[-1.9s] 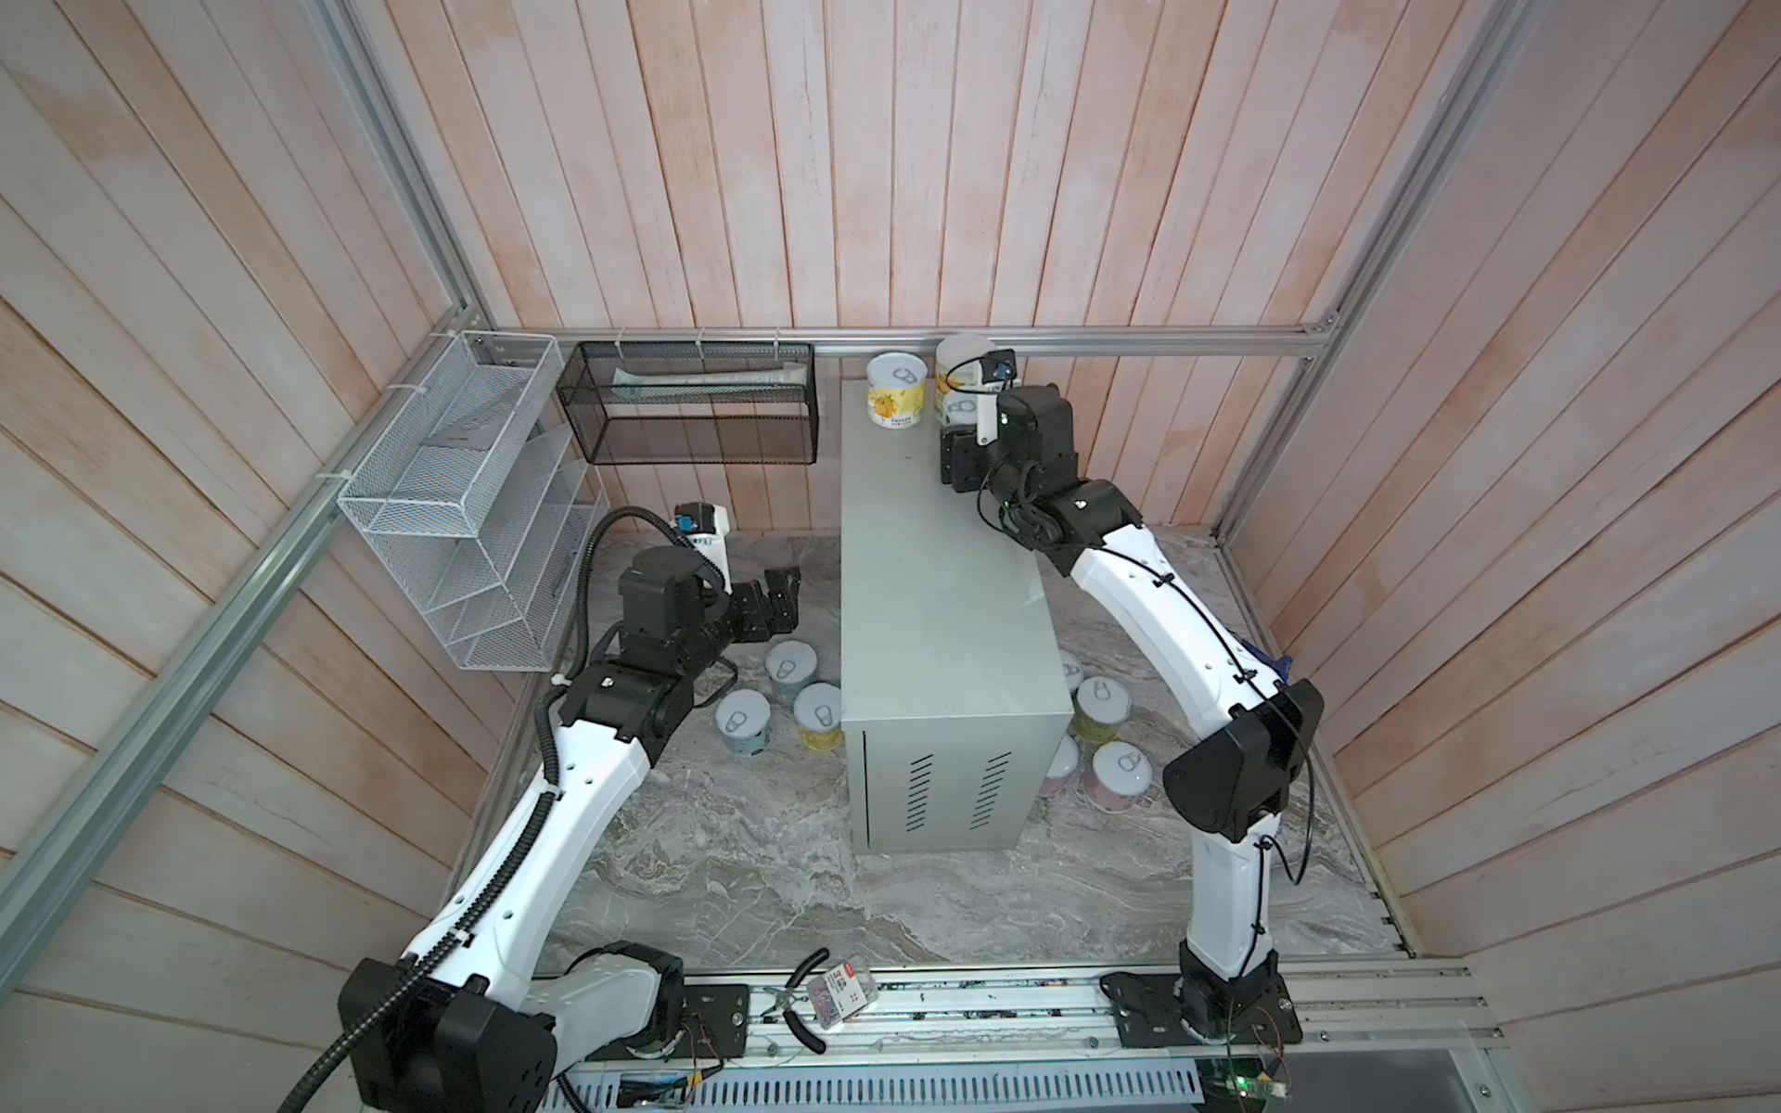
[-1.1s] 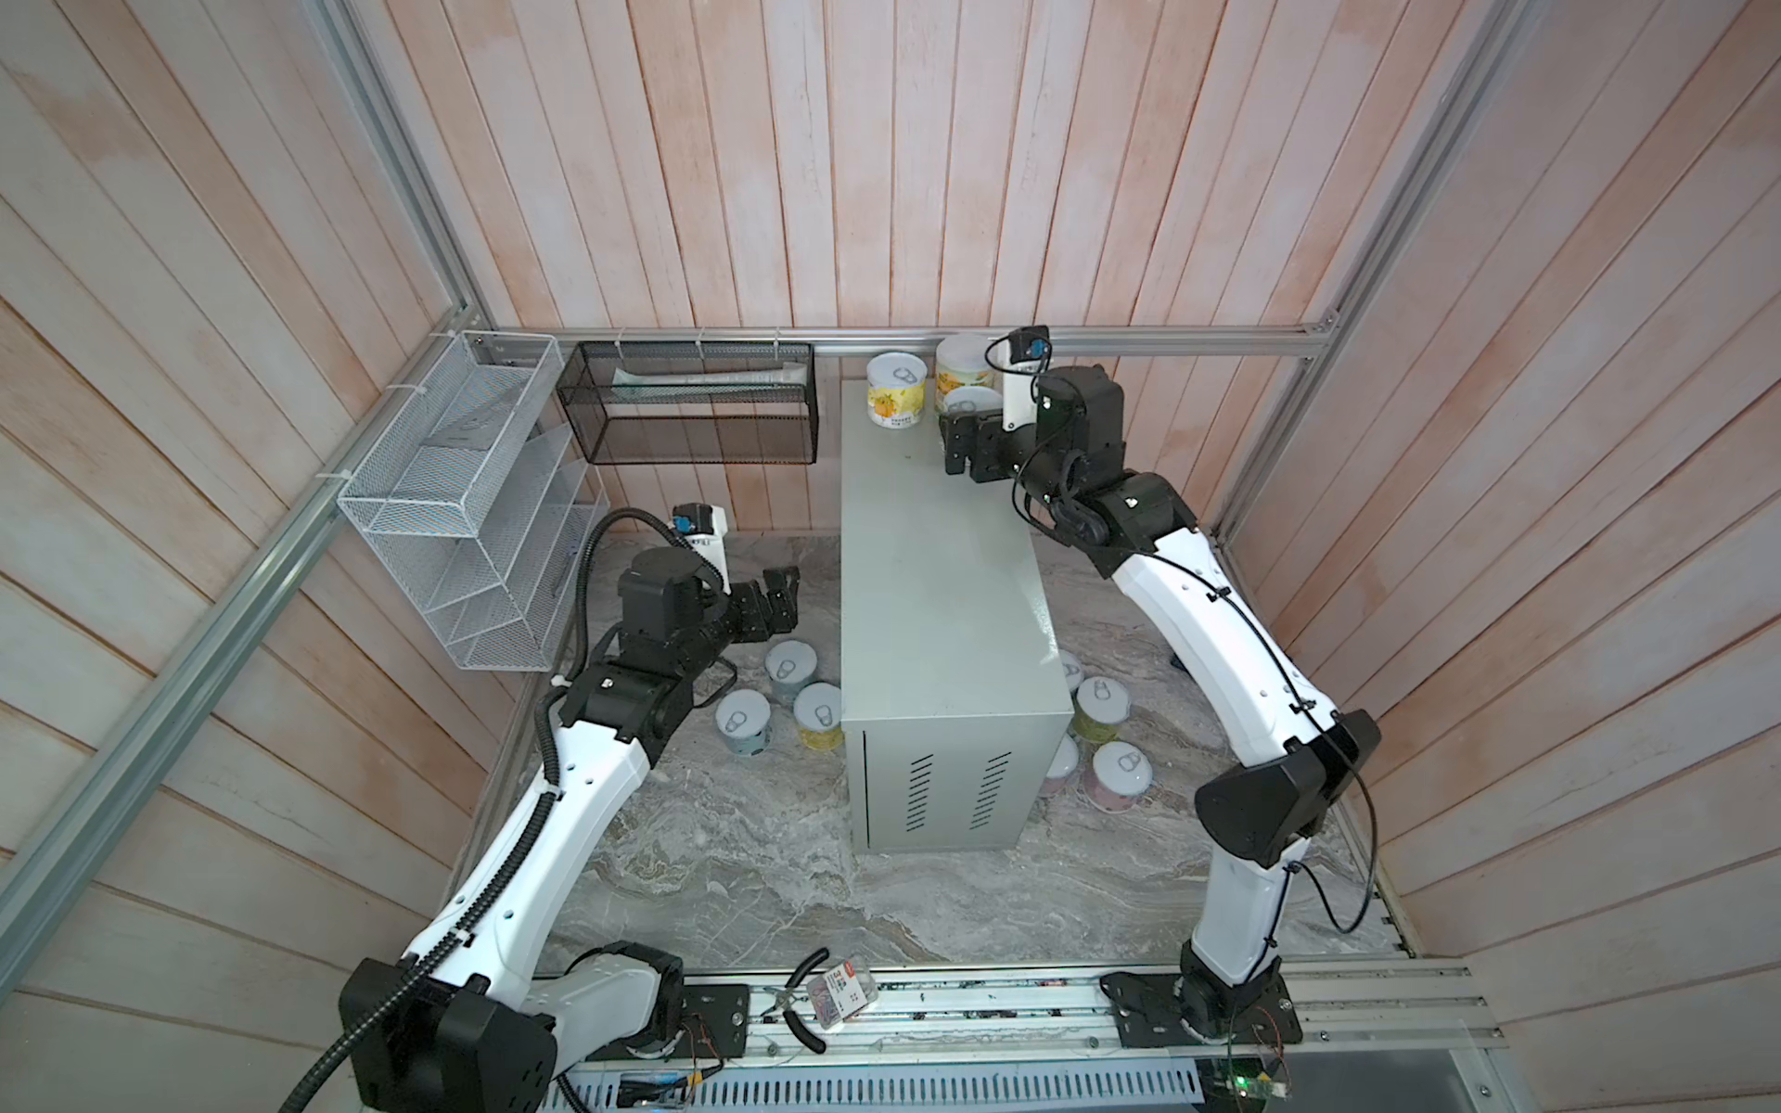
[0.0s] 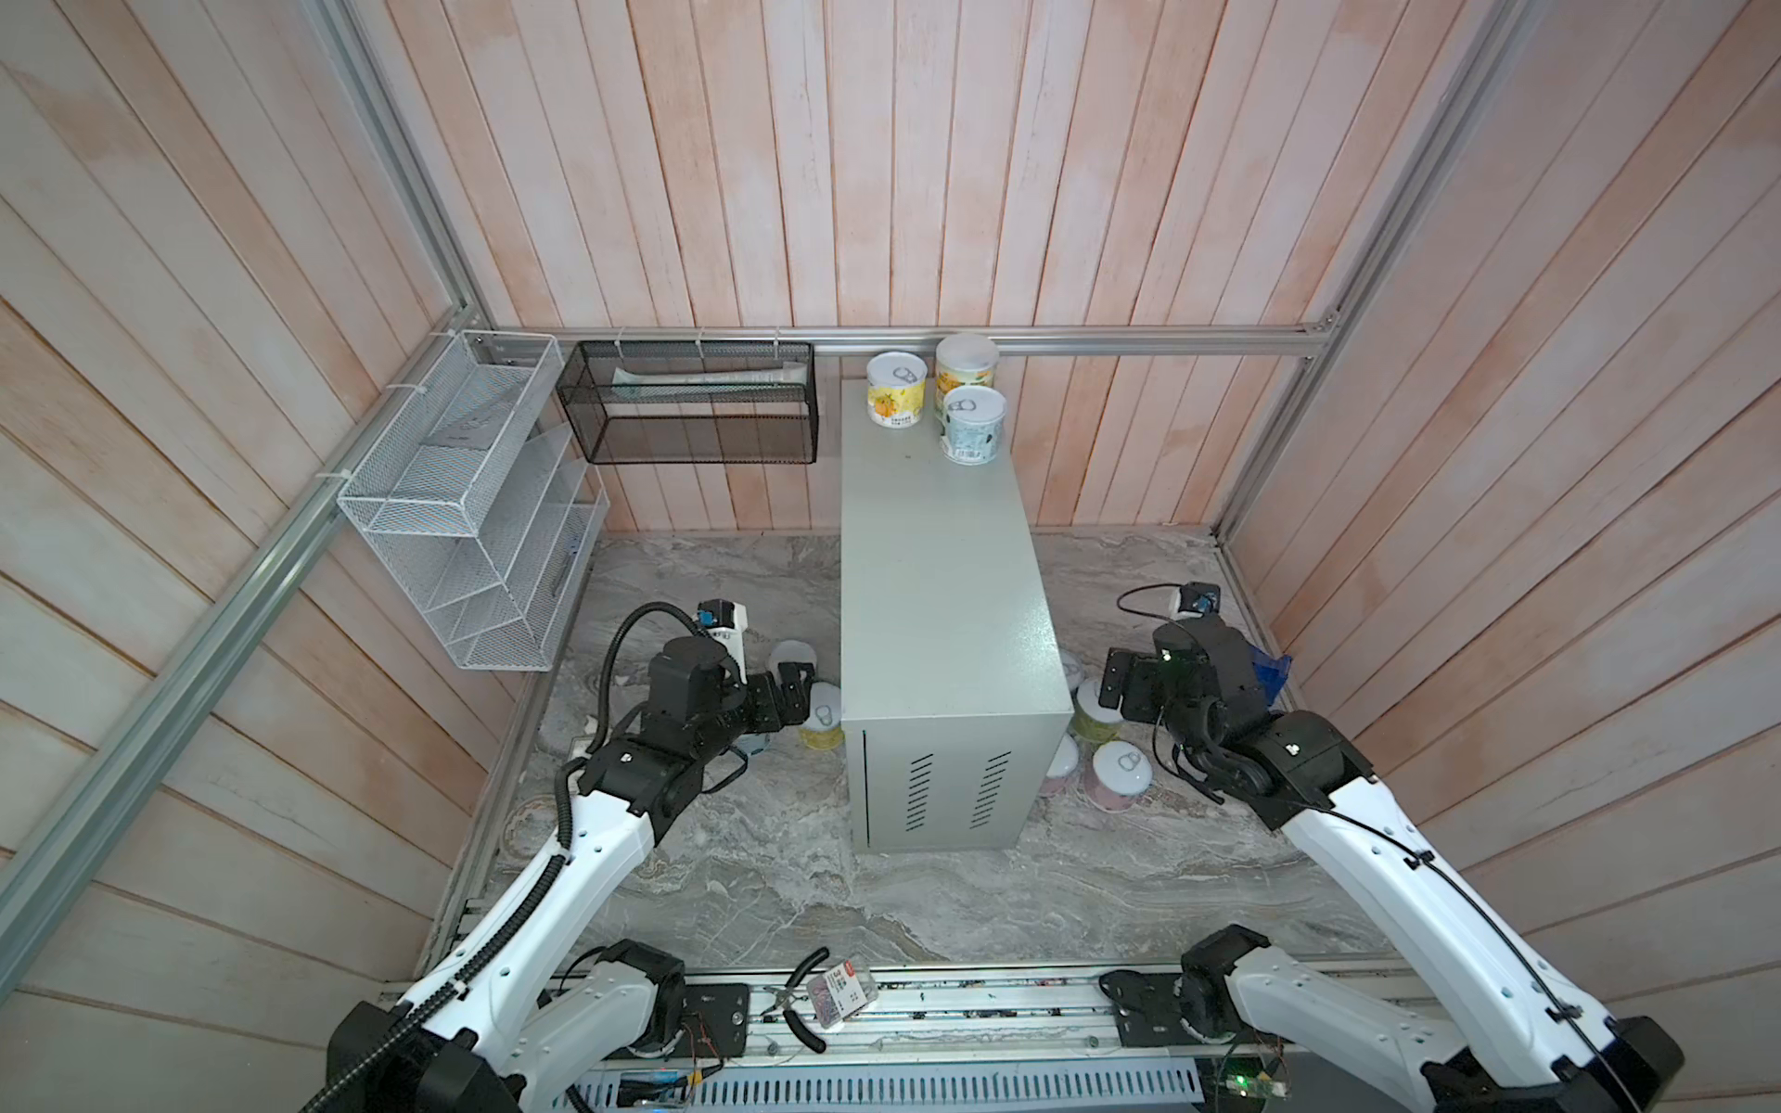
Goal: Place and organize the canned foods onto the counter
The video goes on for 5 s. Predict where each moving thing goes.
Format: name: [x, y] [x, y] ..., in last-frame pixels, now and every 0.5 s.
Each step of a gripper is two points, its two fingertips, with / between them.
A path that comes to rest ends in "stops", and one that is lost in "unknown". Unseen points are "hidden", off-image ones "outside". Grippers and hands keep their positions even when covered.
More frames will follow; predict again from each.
pink can with white lid: [1119, 774] [1119, 774] [1119, 774] [1119, 774] [1119, 774] [1119, 769] [1124, 731] [1118, 644] [1113, 557] [1034, 545] [958, 541]
robot's left gripper: [748, 677]/[812, 671] [741, 701]/[806, 692] [737, 709]/[802, 699] [739, 715]/[803, 705] [742, 713]/[805, 703] [742, 714]/[806, 704] [741, 713]/[804, 703] [738, 709]/[802, 699] [730, 705]/[795, 693] stops
robot's right gripper: [1113, 659]/[1195, 671] [1087, 740]/[1160, 757] [1094, 746]/[1163, 774] [1092, 745]/[1156, 774] [1090, 757]/[1145, 782] [1090, 759]/[1135, 777] [1107, 716]/[1154, 735] [1153, 624]/[1208, 641] [1090, 546]/[1152, 548] [969, 527]/[1026, 514] [930, 541]/[983, 525]

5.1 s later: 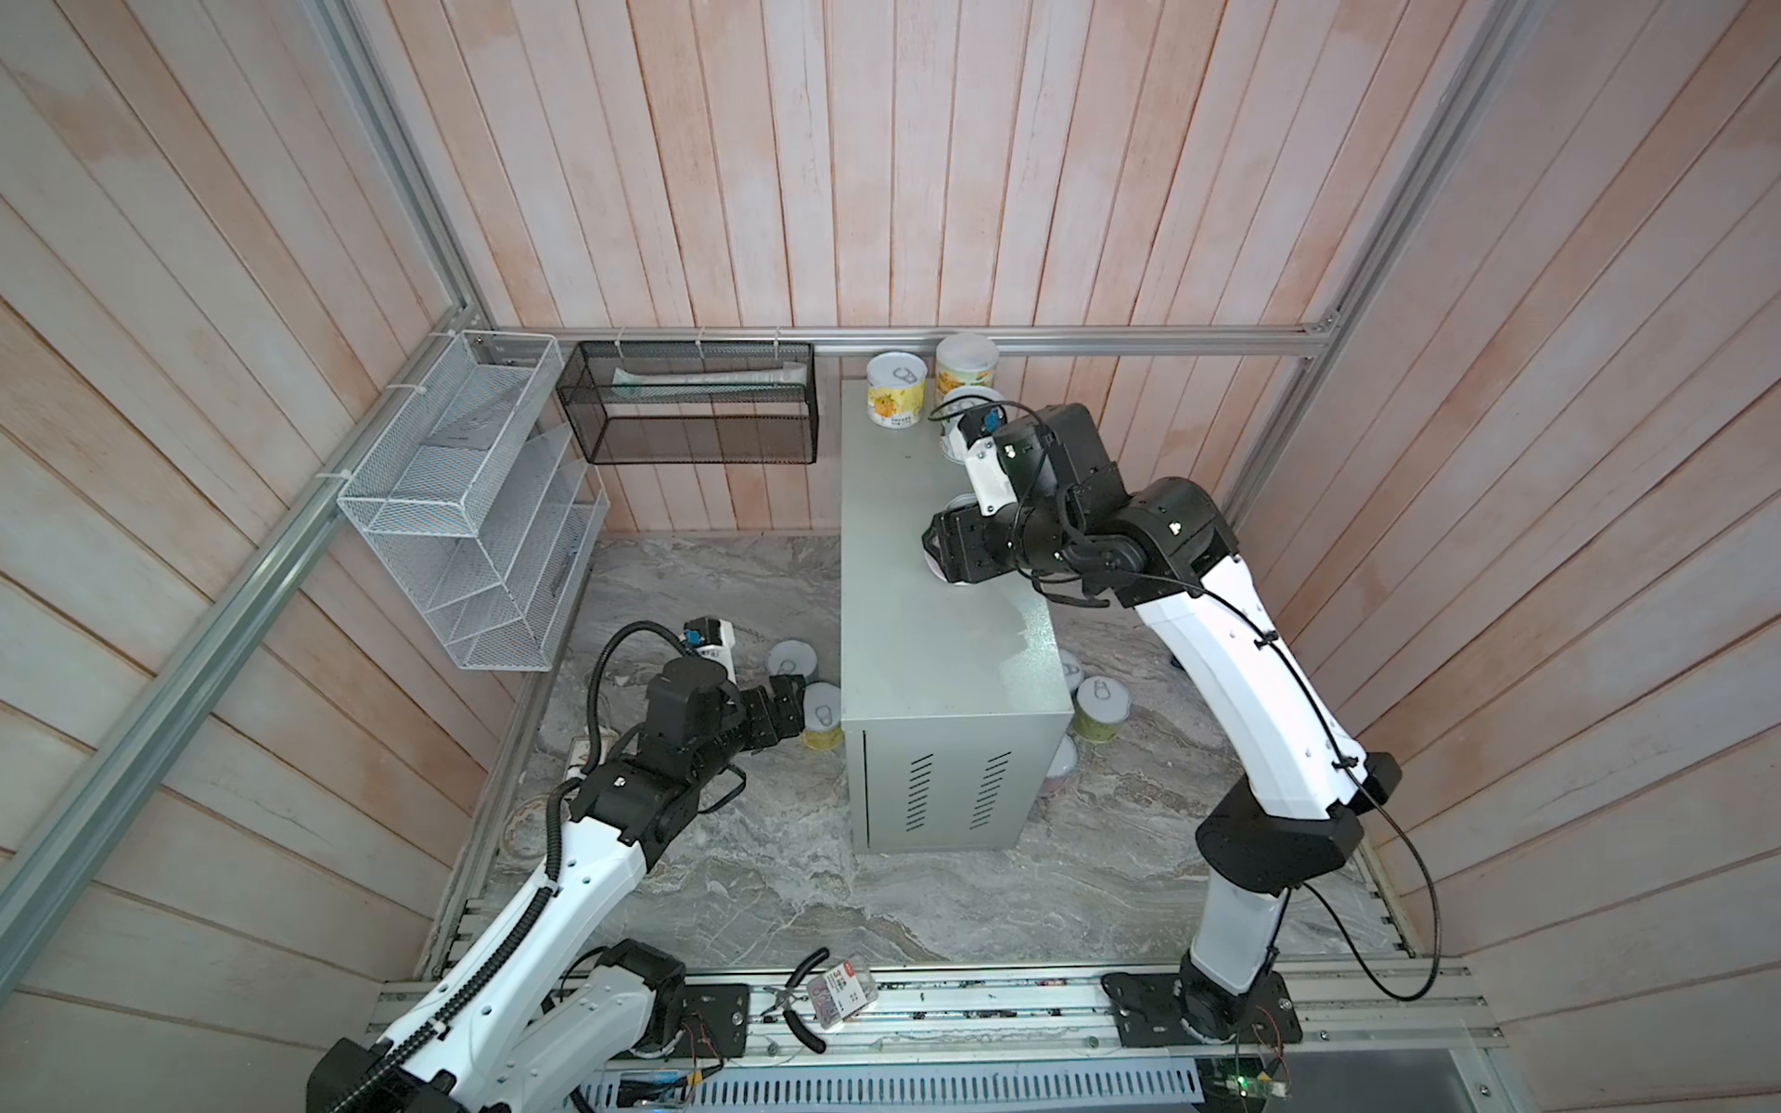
pink can with white lid: [954, 543] [952, 551] [952, 551] [945, 540] [932, 520] [916, 489] [904, 465] [897, 455] [891, 444] stops
robot's left gripper: [738, 694]/[803, 682] [738, 695]/[802, 683] [737, 697]/[801, 685] [739, 696]/[803, 684] [738, 695]/[802, 684] [719, 623]/[791, 616] [729, 558]/[804, 556] [738, 523]/[812, 523] [781, 481]/[845, 482] [809, 458]/[869, 461] [820, 447]/[878, 450]
robot's right gripper: [926, 542]/[979, 525] [907, 533]/[972, 510] [970, 534]/[1018, 515] [955, 582]/[992, 567] [931, 560]/[965, 548] [914, 522]/[946, 513] [893, 477]/[921, 472] [896, 465]/[934, 464] [993, 460]/[1035, 460] [1051, 471]/[1093, 474] [1065, 470]/[1106, 474]

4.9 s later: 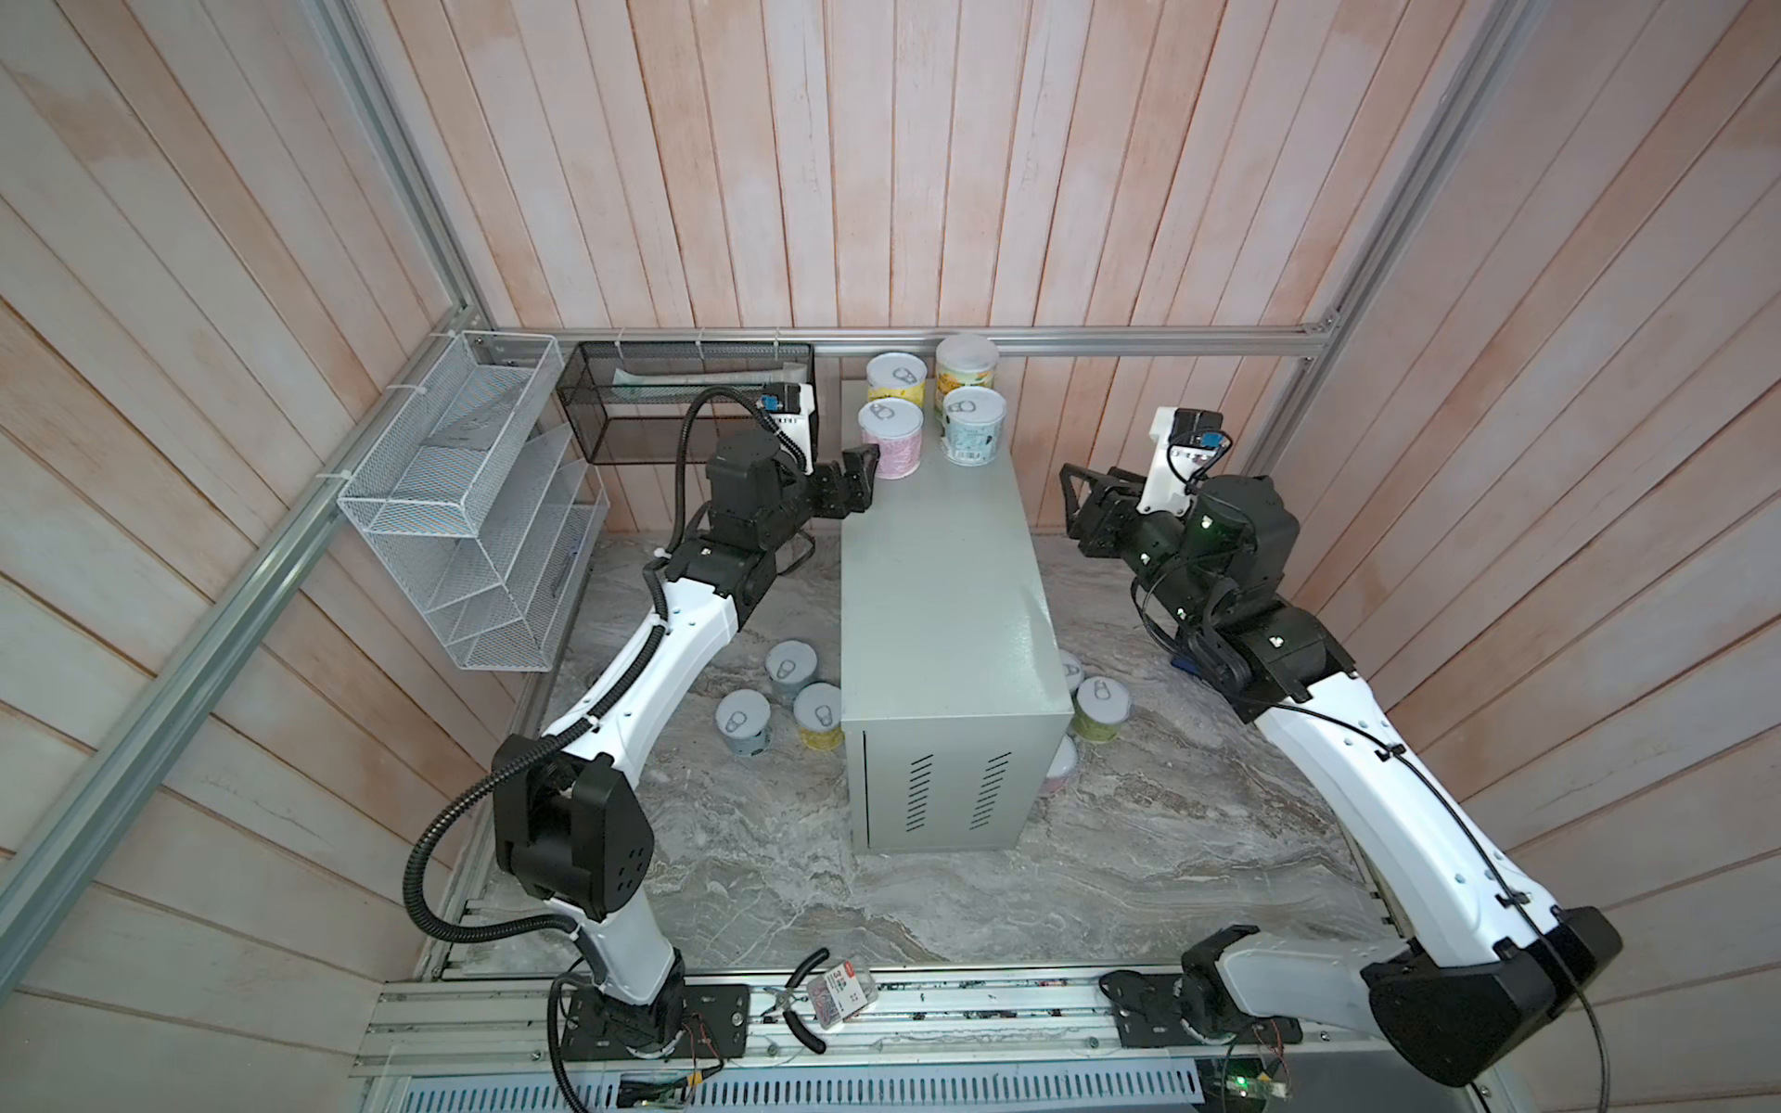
robot's left gripper: [818, 447]/[877, 450] [827, 451]/[882, 454] [837, 446]/[886, 449] [848, 442]/[895, 446] [858, 437]/[903, 442] [867, 431]/[907, 437] [869, 432]/[908, 437] [852, 443]/[914, 453] [790, 474]/[856, 484] [765, 508]/[831, 514] [748, 547]/[813, 545]
robot's right gripper: [1065, 468]/[1106, 473] [1066, 472]/[1103, 476] [1063, 480]/[1099, 484] [1064, 479]/[1100, 484] [1065, 481]/[1101, 486] [1064, 489]/[1100, 494] [1070, 491]/[1106, 496] [1051, 455]/[1086, 461] [1022, 444]/[1052, 450] [1000, 428]/[1028, 435] [1024, 448]/[1064, 459]

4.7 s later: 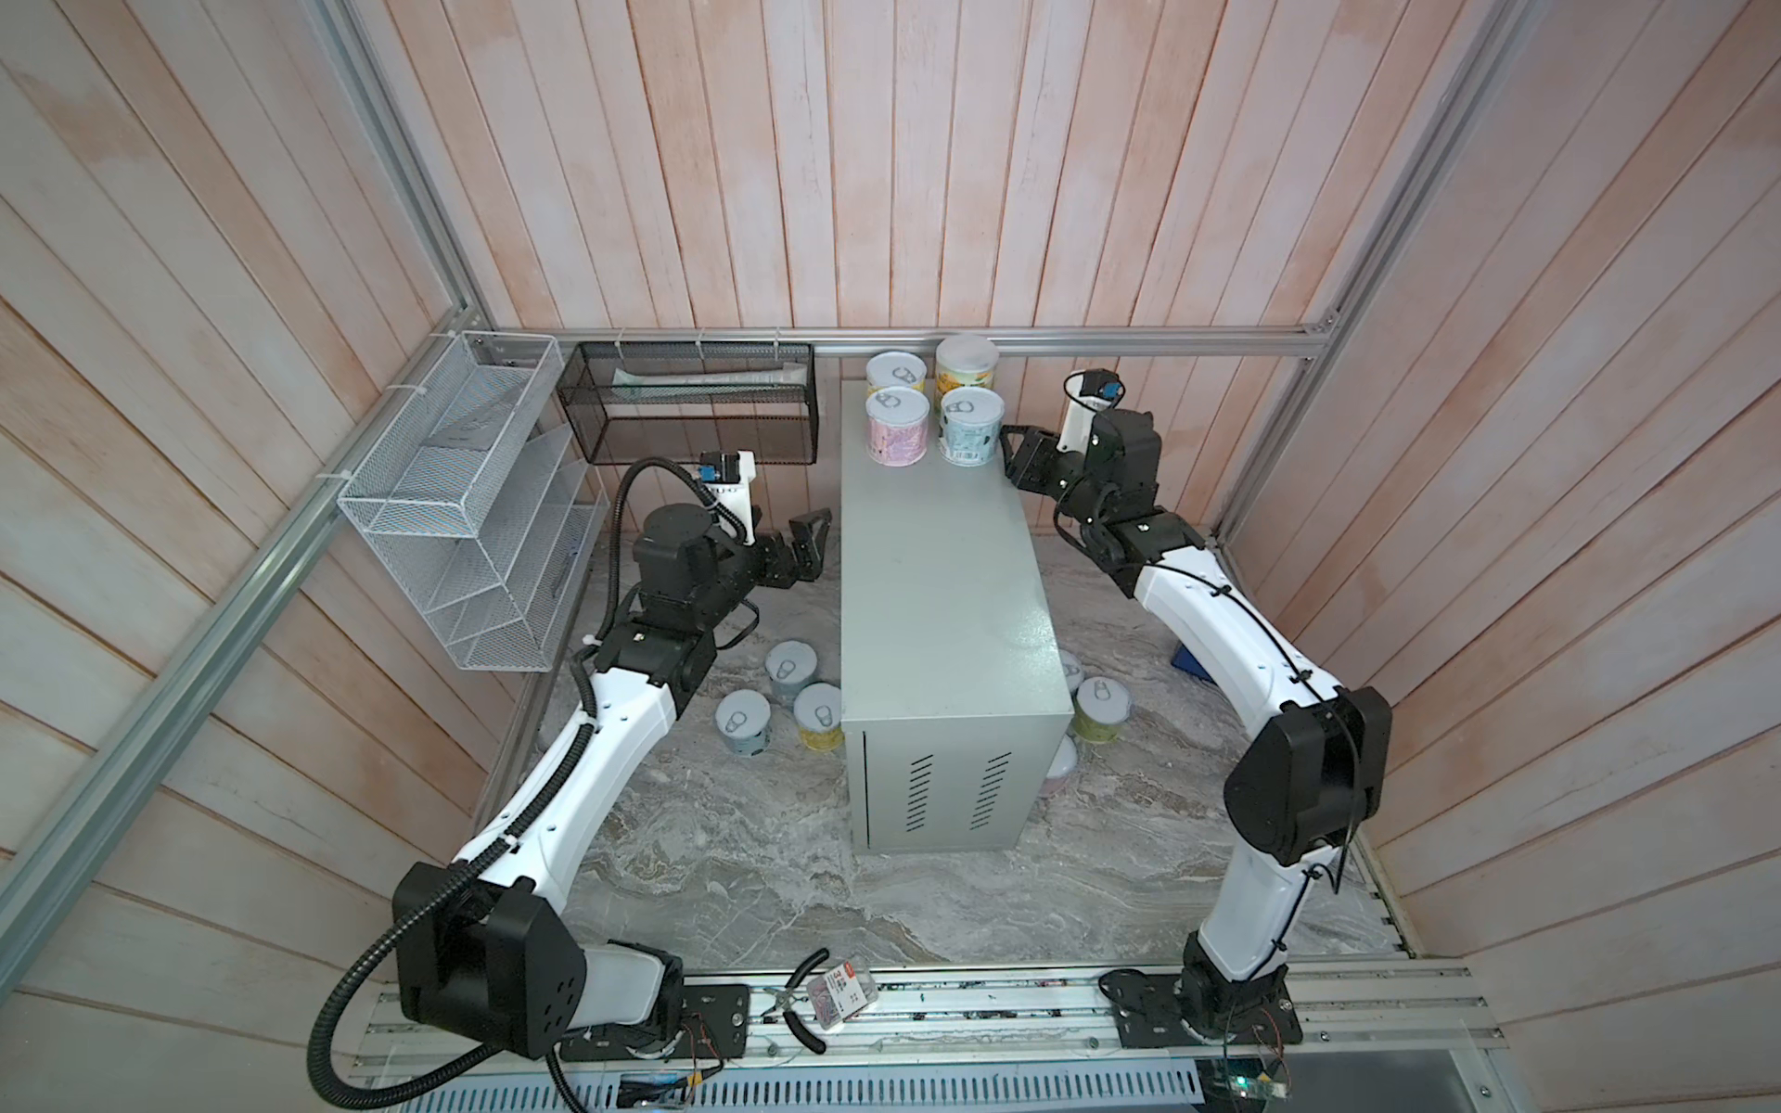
light blue can with white lid: [743, 723] hidden hidden hidden hidden hidden hidden hidden hidden [738, 607] [824, 536]
robot's left gripper: [761, 509]/[828, 514] [729, 602]/[795, 594] [704, 690]/[771, 674] [713, 729]/[776, 713] [715, 734]/[777, 717] [715, 729]/[775, 712] [722, 720]/[773, 706] [724, 719]/[770, 707] [713, 713]/[761, 702] [711, 593]/[768, 588] [794, 505]/[854, 514]
robot's right gripper: [1000, 429]/[1028, 436] [1068, 476]/[1122, 490] [1081, 613]/[1140, 630] [1075, 640]/[1136, 657] [1077, 638]/[1137, 656] [1070, 641]/[1129, 658] [1065, 643]/[1122, 658] [1063, 641]/[1121, 656] [1066, 638]/[1123, 654] [1107, 615]/[1168, 630] [1127, 602]/[1190, 616]

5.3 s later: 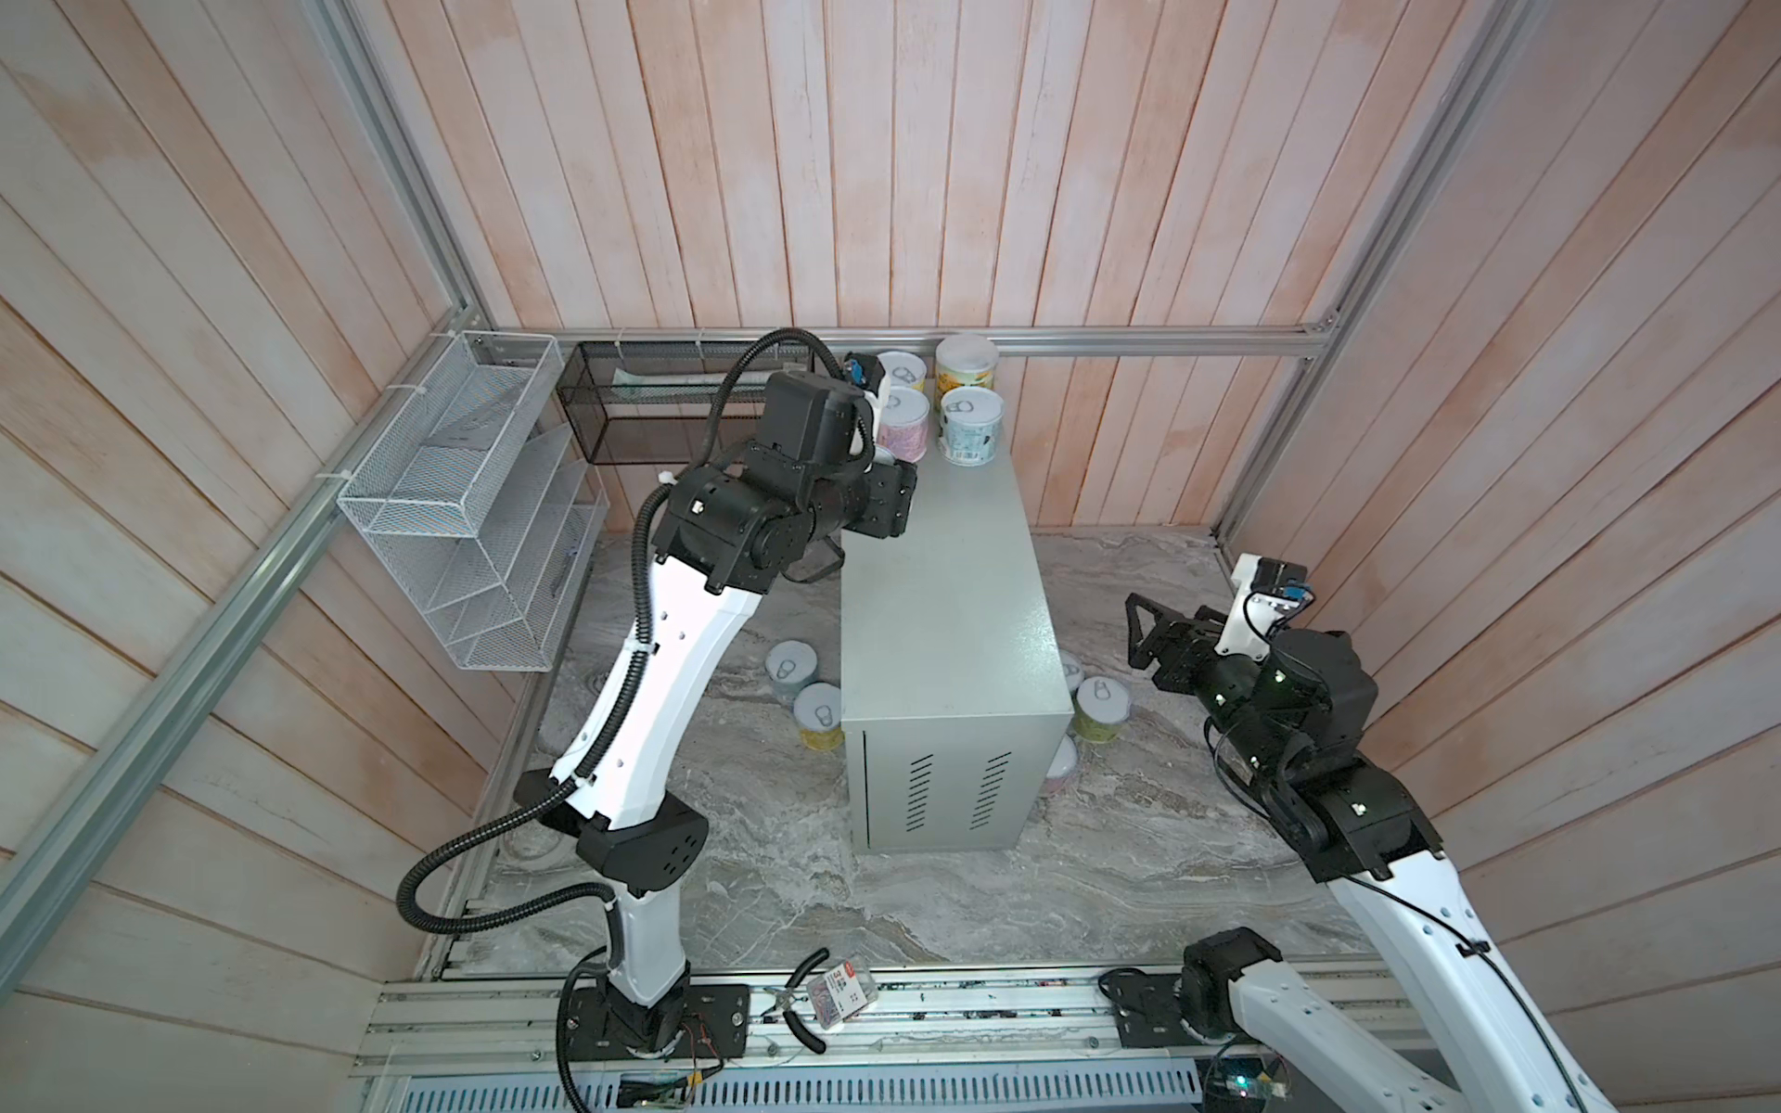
light blue can with white lid: [877, 493] [889, 511] [896, 523] [896, 523] [896, 523] [896, 521] [897, 510] [904, 487] [902, 475] stops
robot's left gripper: [850, 467]/[910, 482] [864, 492]/[921, 510] [868, 483]/[945, 507] [871, 441]/[952, 468] [835, 504]/[917, 535] [858, 541]/[909, 559] [861, 525]/[904, 538] [873, 504]/[912, 515] [867, 493]/[906, 503] [864, 489]/[903, 498] [832, 495]/[881, 506]

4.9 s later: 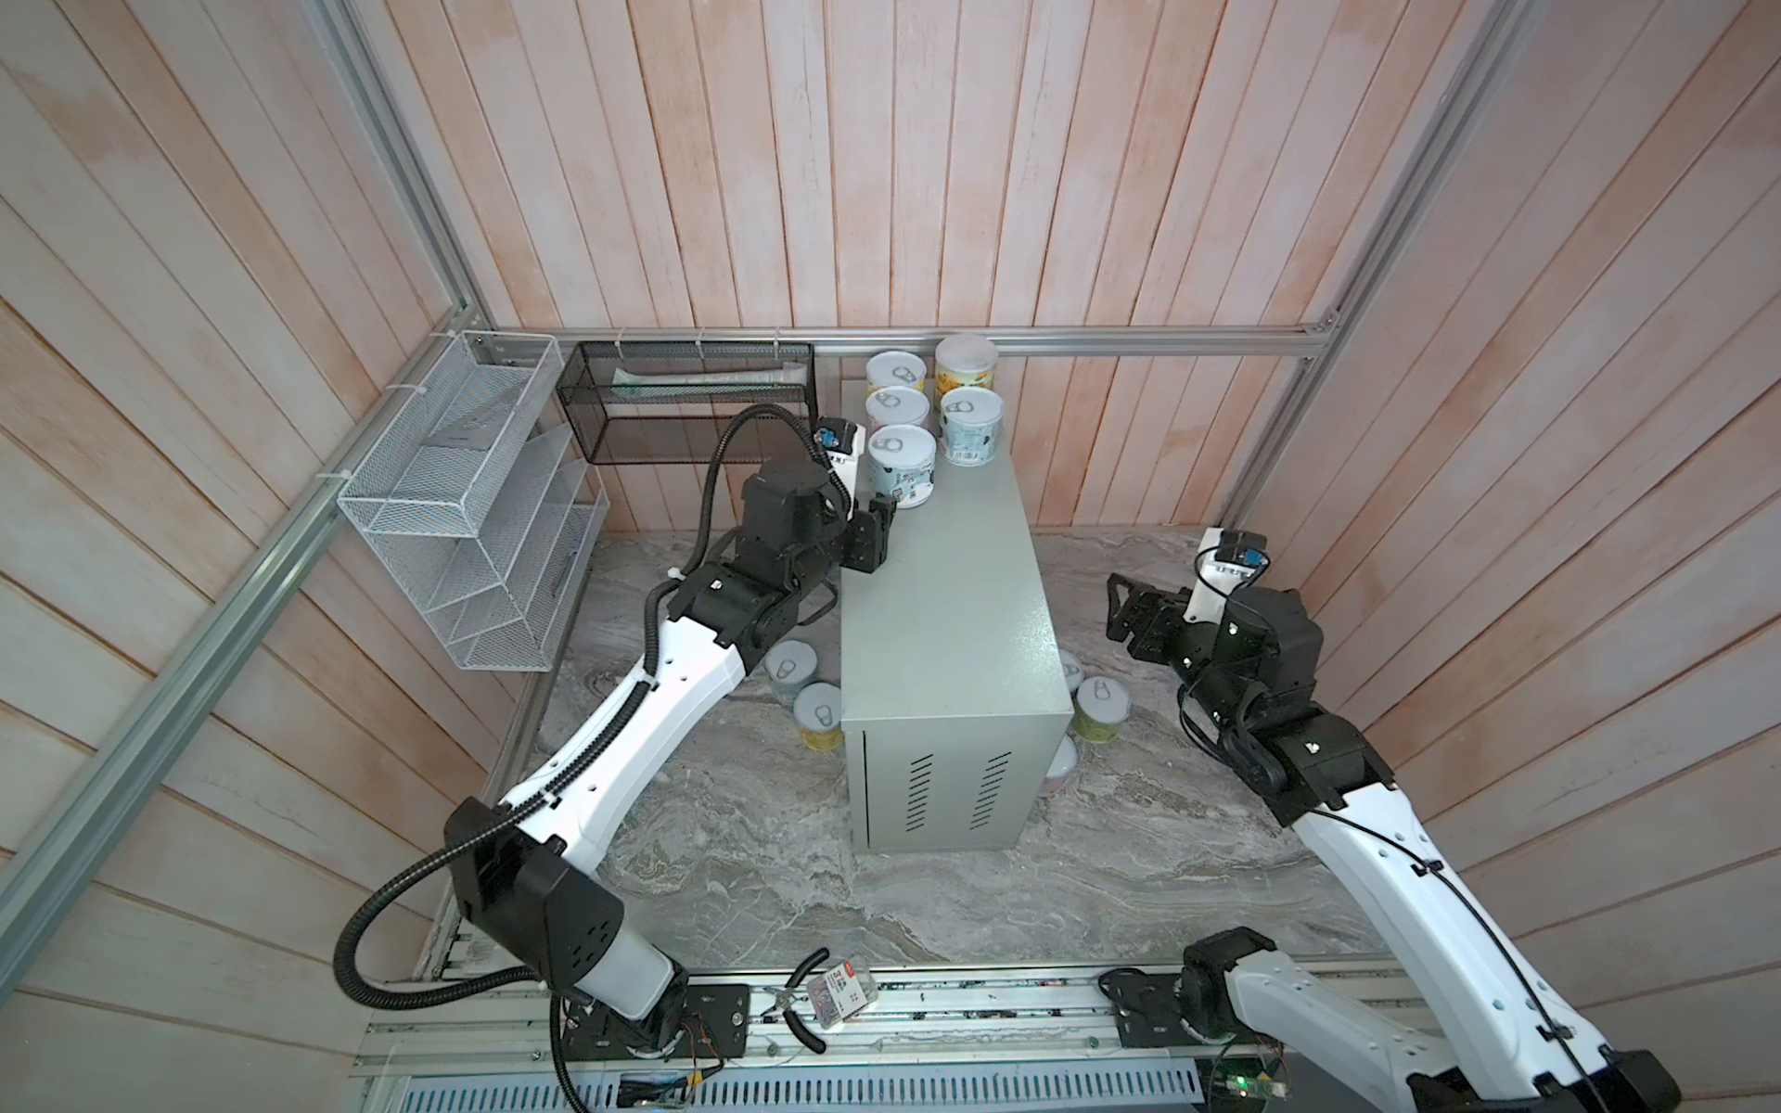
pink can with white lid: [1052, 762] [1052, 762] [1052, 762] [1052, 762] hidden hidden hidden [1088, 715] [1144, 632] [1127, 590] [1041, 548]
robot's left gripper: [849, 493]/[894, 503] [729, 558]/[812, 560] [749, 697]/[816, 692] [754, 691]/[820, 685] [756, 691]/[821, 685] [760, 694]/[824, 689] [760, 694]/[824, 689] [758, 690]/[822, 686] [757, 685]/[822, 683] [761, 666]/[827, 666] [755, 683]/[822, 683]
robot's right gripper: [1113, 578]/[1177, 592] [1102, 626]/[1170, 641] [1065, 719]/[1127, 737] [1022, 751]/[1084, 761] [1030, 750]/[1092, 760] [1025, 750]/[1087, 760] [1033, 752]/[1081, 759] [1047, 709]/[1097, 715] [1094, 630]/[1152, 628] [1075, 591]/[1134, 586] [989, 561]/[1047, 544]

